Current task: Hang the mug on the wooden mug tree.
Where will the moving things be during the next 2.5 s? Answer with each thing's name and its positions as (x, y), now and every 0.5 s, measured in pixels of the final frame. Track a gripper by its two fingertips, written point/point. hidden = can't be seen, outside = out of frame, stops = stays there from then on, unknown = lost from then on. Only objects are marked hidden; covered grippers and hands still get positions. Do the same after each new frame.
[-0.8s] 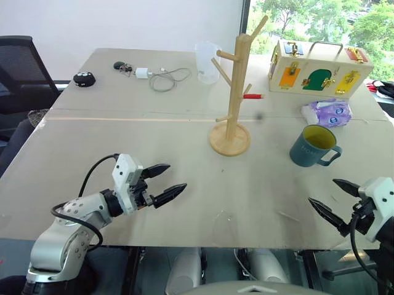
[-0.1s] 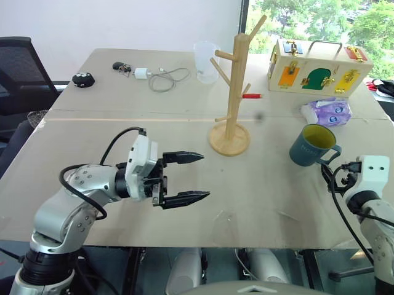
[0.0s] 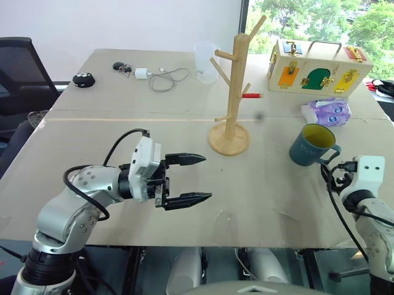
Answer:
teal mug with yellow interior: (313, 146) (313, 148) (306, 148) (273, 121) (253, 116) (236, 121)
left gripper: (206, 159)/(212, 194) (205, 162)/(213, 198) (199, 154)/(210, 188) (172, 146)/(184, 179) (146, 147)/(158, 177) (137, 137)/(147, 168)
right gripper: (334, 165)/(321, 163) (329, 157)/(320, 161) (321, 149)/(316, 155) (287, 110)/(285, 116) (262, 100)/(261, 106) (249, 97)/(247, 108)

